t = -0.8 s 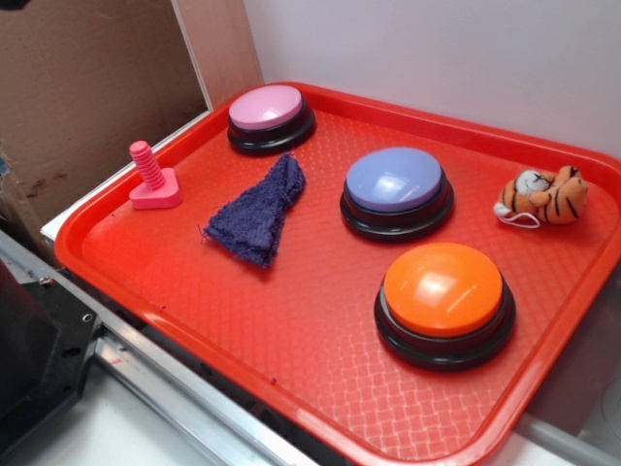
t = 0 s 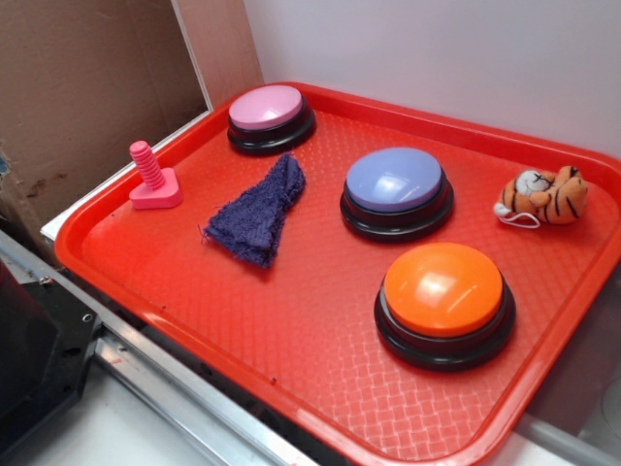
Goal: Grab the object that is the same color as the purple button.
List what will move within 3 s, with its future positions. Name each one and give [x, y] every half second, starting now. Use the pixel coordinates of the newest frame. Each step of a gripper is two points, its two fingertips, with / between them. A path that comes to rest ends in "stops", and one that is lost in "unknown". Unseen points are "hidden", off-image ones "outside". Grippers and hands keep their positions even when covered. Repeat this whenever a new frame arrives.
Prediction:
dark purple cloth: [256, 214] [256, 214] [256, 214] [256, 214] [256, 214] [251, 217] [222, 204]
robot's right gripper: outside [174, 42]/[226, 61] [208, 166]/[250, 197] [231, 200]/[270, 226] [266, 190]/[307, 209] [269, 201]/[297, 211] [239, 175]/[256, 182]

